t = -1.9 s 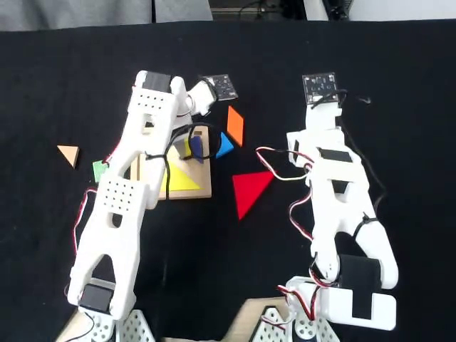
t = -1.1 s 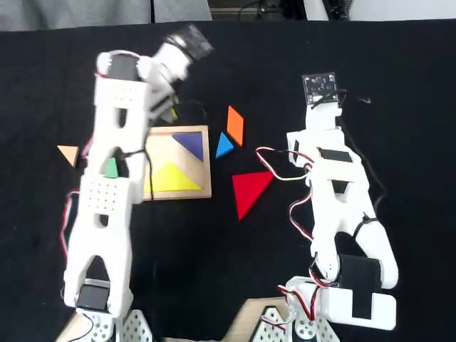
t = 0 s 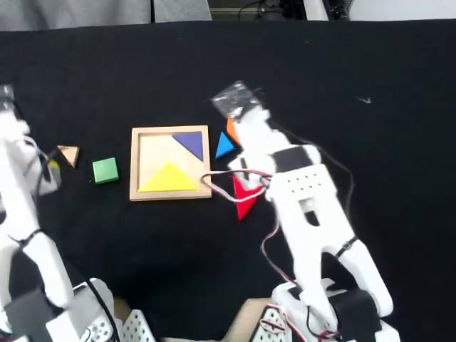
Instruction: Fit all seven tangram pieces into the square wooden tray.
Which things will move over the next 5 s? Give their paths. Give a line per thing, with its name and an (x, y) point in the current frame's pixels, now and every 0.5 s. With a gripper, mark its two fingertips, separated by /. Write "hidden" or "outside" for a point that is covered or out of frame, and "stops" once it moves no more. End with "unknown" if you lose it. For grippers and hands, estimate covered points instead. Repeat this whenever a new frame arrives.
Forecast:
green square: (105, 171) (105, 171) (105, 171) (105, 172) (108, 172) (107, 170) (106, 169) (105, 169) (103, 168) (113, 165) (125, 162)
left gripper: (58, 187)/(30, 201) (98, 177)/(69, 192) (109, 170)/(80, 184) (121, 164)/(90, 176) (123, 165)/(94, 176) (120, 165)/(94, 174) (124, 162)/(94, 172) (122, 162)/(93, 173) (115, 163)/(91, 171) (122, 160)/(101, 166) (137, 158)/(118, 162)
right gripper: (262, 183)/(271, 179) (254, 190)/(261, 185) (254, 191)/(262, 186) stops

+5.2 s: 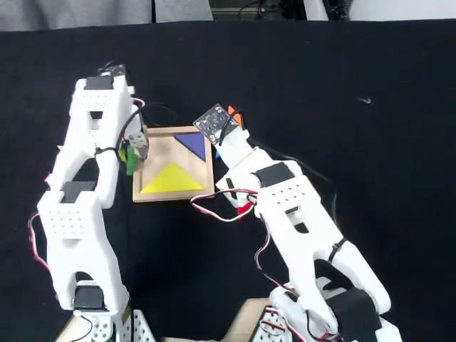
green square: (128, 161) (123, 165) stops
large red triangle: (249, 190) (249, 190) (249, 190) (249, 190) (249, 190) (249, 190) (247, 196) (242, 209) hidden hidden hidden
left gripper: (144, 158)/(124, 161) (133, 157)/(122, 159) (118, 156)/(98, 160) (103, 156)/(70, 162) (96, 179)/(70, 185) (91, 209)/(77, 212) stops
right gripper: (255, 194)/(263, 189) (255, 194)/(263, 189) (255, 193)/(262, 188) (254, 191)/(262, 186) (263, 187)/(271, 181) (275, 181)/(284, 174) (269, 187)/(277, 178) (265, 198)/(272, 187) (243, 226)/(249, 202) (241, 227)/(245, 201) (238, 224)/(241, 200)

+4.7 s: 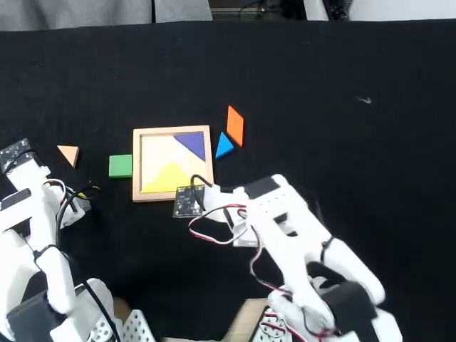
large red triangle: hidden (232, 207) (232, 203) (223, 163) (166, 148) (161, 151) (156, 154) (152, 157) (151, 159) stops
right gripper: (241, 227)/(244, 202) (236, 222)/(239, 198) (232, 214)/(234, 192) (219, 173)/(234, 158) (158, 154)/(178, 145) (153, 155)/(173, 148) (147, 156)/(168, 151) (145, 155)/(167, 150) (149, 150)/(170, 145) (154, 150)/(172, 145) (160, 152)/(174, 147)

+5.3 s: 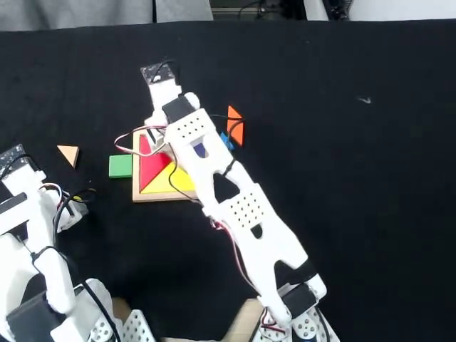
orange parallelogram: (235, 126) (235, 126) (235, 126) (235, 126) (235, 126) (234, 126) (233, 127) (231, 128) (228, 114) (217, 130) (205, 159)
right gripper: (164, 153)/(175, 149) (161, 152)/(172, 148) (164, 137)/(175, 132) (237, 127)/(258, 120) (229, 127)/(252, 123) (225, 127)/(247, 125) (224, 127)/(244, 125) (223, 128)/(240, 126) (221, 115)/(236, 113) (208, 133)/(224, 129) (194, 163)/(209, 156)

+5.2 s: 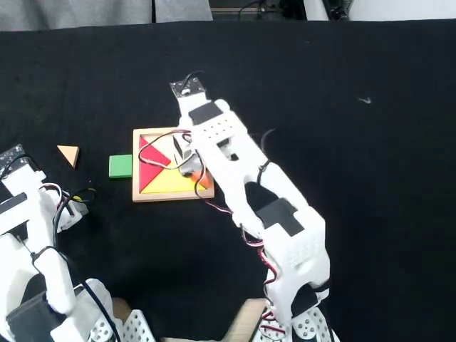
left gripper: (88, 212)/(74, 216) (88, 212)/(74, 216) (88, 212)/(74, 216) (88, 212)/(74, 216) (88, 212)/(74, 216) (88, 212)/(74, 216) (88, 212)/(74, 216) (71, 210)/(58, 216) (26, 256)/(16, 262) (37, 272)/(27, 276) (30, 192)/(10, 202)
right gripper: (188, 175)/(204, 167) (187, 170)/(203, 165) (187, 171)/(203, 165) (186, 171)/(204, 166) (182, 169)/(204, 163) (180, 166)/(199, 160) (181, 159)/(196, 153) (178, 170)/(193, 162) (150, 196)/(168, 180) (124, 184)/(140, 165) (139, 148)/(156, 133)

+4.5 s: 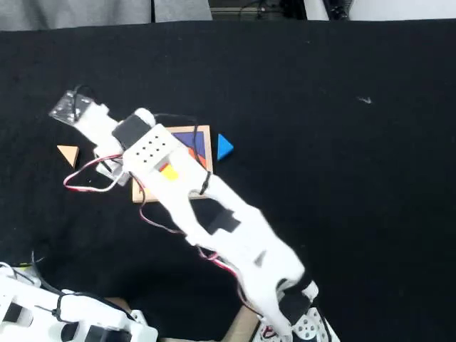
left gripper: (37, 272)/(27, 276) (30, 192)/(10, 202) (80, 150)/(55, 164) (81, 138)/(54, 152) (90, 144)/(62, 157) (95, 138)/(69, 153) (96, 138)/(68, 152) (90, 141)/(63, 154) (92, 136)/(66, 151) (96, 141)/(69, 154) (92, 144)/(66, 156)
right gripper: (124, 184)/(140, 165) (139, 148)/(156, 133) (176, 125)/(195, 114) (216, 168)/(234, 157) (219, 194)/(236, 185) (220, 199)/(236, 189) stops

